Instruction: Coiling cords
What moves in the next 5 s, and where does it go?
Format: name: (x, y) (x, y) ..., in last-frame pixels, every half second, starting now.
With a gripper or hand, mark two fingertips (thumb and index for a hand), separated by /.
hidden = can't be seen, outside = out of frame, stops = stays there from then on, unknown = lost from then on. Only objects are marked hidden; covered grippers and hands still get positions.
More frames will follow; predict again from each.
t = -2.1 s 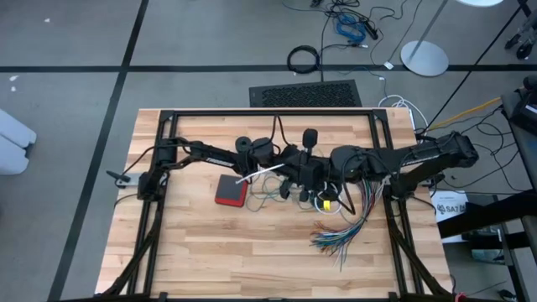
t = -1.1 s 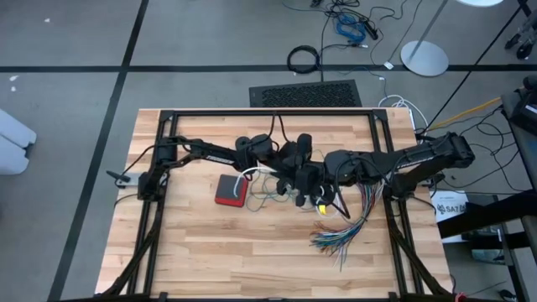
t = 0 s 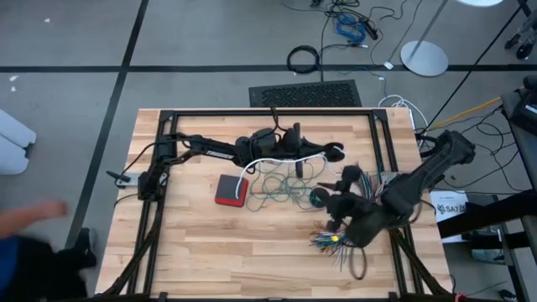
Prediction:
white cable: (287, 163) (285, 165) (279, 174) (277, 178) (277, 176) (277, 177) (290, 178) (298, 176) (293, 177) (290, 180) (297, 178)
black cable spool: (334, 152) (334, 154) (336, 161) (332, 168) (331, 165) (332, 167) (331, 171) (327, 175) (324, 178) (322, 180) (317, 180)
human hand: (60, 202)/(67, 210) (94, 182)/(88, 195) outside (125, 8)/(120, 15) outside outside outside outside outside outside outside
robot's left gripper: (325, 147)/(325, 147) (326, 150)/(326, 150) (327, 156)/(327, 156) (328, 160)/(328, 160) (328, 160)/(328, 160) (328, 160)/(328, 160) (329, 163)/(329, 163) (328, 170)/(328, 170) (325, 179)/(325, 179) (322, 184)/(322, 184) (319, 184)/(319, 184)
robot's right gripper: (316, 190)/(319, 183) (320, 171)/(323, 167) (313, 171)/(315, 166) (309, 169)/(312, 164) (310, 164)/(310, 164) (309, 166)/(309, 166) (309, 167)/(309, 167) (307, 162)/(307, 162) (310, 160)/(310, 160) (309, 165)/(309, 165) (313, 162)/(313, 162)

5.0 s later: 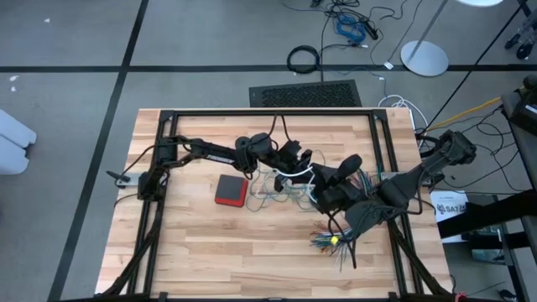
white cable: (297, 178) (299, 174) (298, 172) (297, 172) (302, 170) (303, 170) (302, 167) (296, 169) (290, 176) (287, 183) (299, 192)
black cable spool: (317, 180) (312, 184) (306, 187) (302, 189) (299, 188) (297, 187) (295, 186) (293, 185) (292, 183) (294, 198) (307, 220)
thin green wire: (283, 185) (283, 185) (283, 185) (282, 185) (282, 184) (281, 183) (281, 178) (282, 173) (283, 169) stops
robot's left gripper: (319, 184)/(319, 184) (316, 188)/(316, 188) (312, 194)/(312, 194) (313, 192)/(313, 192) (285, 176)/(284, 179) (278, 169)/(277, 173) (266, 131)/(266, 135) (266, 120)/(268, 124) (260, 133)/(261, 137) (267, 160)/(268, 164) (288, 198)/(287, 202)
robot's right gripper: (313, 162)/(313, 162) (319, 156)/(319, 156) (318, 152)/(318, 152) (315, 150)/(315, 149) (328, 168)/(334, 158) (318, 199)/(320, 191) (303, 198)/(304, 192) (291, 193)/(291, 188) (292, 185)/(292, 184) (295, 195)/(295, 195) (309, 216)/(309, 215)

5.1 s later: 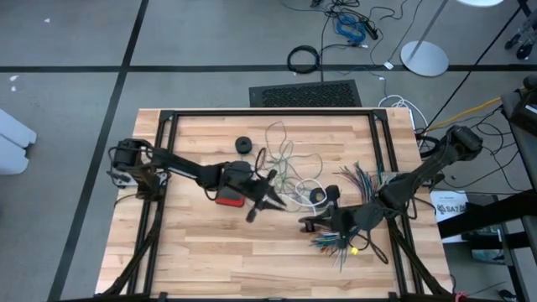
white cable: (302, 194) (295, 205) (295, 204) (292, 200) (290, 192) (290, 185) (292, 182) stops
black cable spool: (310, 225) (310, 239) (310, 236) (307, 216) (307, 179) (312, 165) (315, 156) stops
robot's left gripper: (286, 207)/(284, 211) (295, 216)/(293, 220) (297, 218)/(294, 221) (304, 209)/(302, 213) (309, 182)/(309, 187) (309, 172)/(310, 177) (316, 167)/(318, 172) (316, 160)/(317, 165) (316, 163)/(318, 167) (318, 168)/(318, 169) (325, 177)/(325, 178)
robot's right gripper: (310, 220)/(310, 220) (311, 233)/(311, 233) (309, 230)/(309, 230) (308, 213)/(308, 213) (313, 173)/(313, 173) (318, 161)/(318, 161) (321, 153)/(321, 153) stops

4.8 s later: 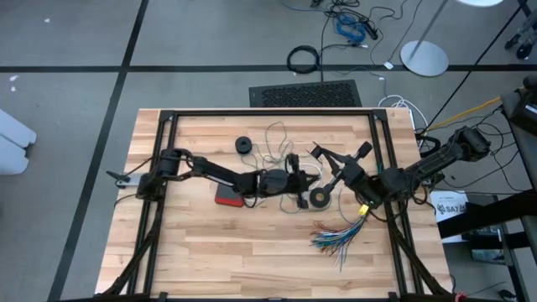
black cable spool: (317, 152) (319, 158) (321, 165) (321, 172) (319, 168) (321, 156) (325, 150) (330, 146) (334, 142) (331, 143) (329, 149)
robot's left gripper: (321, 176)/(322, 176) (320, 172)/(320, 172) (311, 170)/(311, 170) (308, 155)/(308, 155) (319, 161)/(319, 162) (319, 160)/(320, 163) (318, 158)/(319, 163) (318, 158)/(319, 162) (316, 157)/(318, 162) (317, 159)/(317, 160) (319, 169)/(319, 169)
robot's right gripper: (323, 149)/(323, 149) (321, 157)/(321, 157) (327, 161)/(327, 161) (326, 172)/(326, 172) (323, 164)/(323, 164) (326, 149)/(326, 149) (331, 144)/(331, 144) (337, 139)/(337, 139) (343, 134)/(343, 134) (340, 136)/(340, 136) (334, 141)/(334, 141)

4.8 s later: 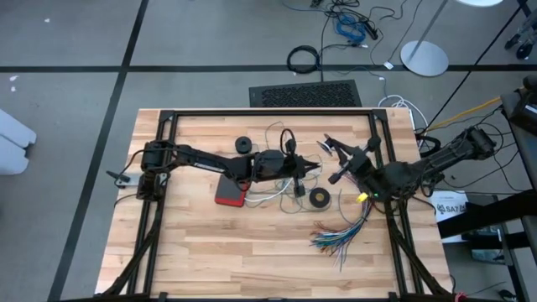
black cable spool: (327, 147) (331, 152) (328, 164) (325, 162) (326, 158) (329, 154) (332, 150) (331, 148) (321, 145) (312, 144) (305, 144)
robot's left gripper: (320, 164)/(320, 164) (320, 170)/(320, 170) (317, 159)/(317, 159) (311, 152)/(311, 152) (314, 155)/(315, 158) (317, 156)/(318, 159) (318, 155)/(319, 158) (319, 157)/(319, 158) (320, 162)/(320, 162) (319, 164)/(319, 164) (314, 168)/(314, 168)
robot's right gripper: (333, 140)/(333, 140) (335, 146)/(335, 146) (328, 157)/(328, 157) (325, 160)/(325, 160) (328, 153)/(328, 153) (331, 149)/(331, 149) (335, 144)/(335, 144) (336, 140)/(336, 140) (324, 138)/(324, 138) (311, 133)/(311, 133) (309, 133)/(309, 133)

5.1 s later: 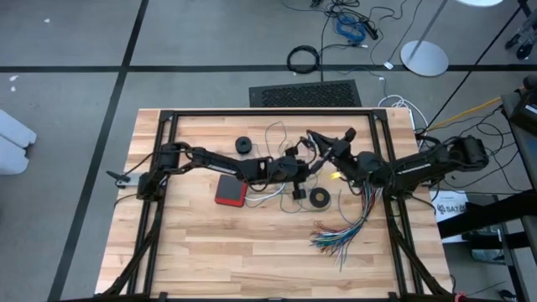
white cable: (284, 173) (286, 173) (287, 174) (288, 174) (291, 175) (292, 180) (294, 180) (296, 180) (298, 180) stops
black cable spool: (310, 143) (313, 147) (315, 149) (315, 149) (315, 153) (313, 163) (318, 164) (325, 165) (329, 167) (333, 170) (335, 171)
robot's left gripper: (314, 171)/(314, 171) (316, 175)/(316, 175) (313, 174)/(313, 174) (322, 166)/(322, 166) (331, 165)/(331, 165) (329, 183)/(329, 183) (328, 183)/(328, 183) (328, 176)/(328, 176) (327, 178)/(327, 178) (325, 170)/(325, 170) (328, 180)/(328, 180)
robot's right gripper: (313, 133)/(313, 133) (319, 139)/(319, 139) (318, 141)/(318, 141) (320, 138)/(320, 138) (320, 139)/(320, 139) (316, 151)/(316, 151) (320, 157)/(320, 157) (327, 157)/(327, 157) (332, 157)/(332, 157) (338, 163)/(338, 163) (339, 163)/(339, 163)

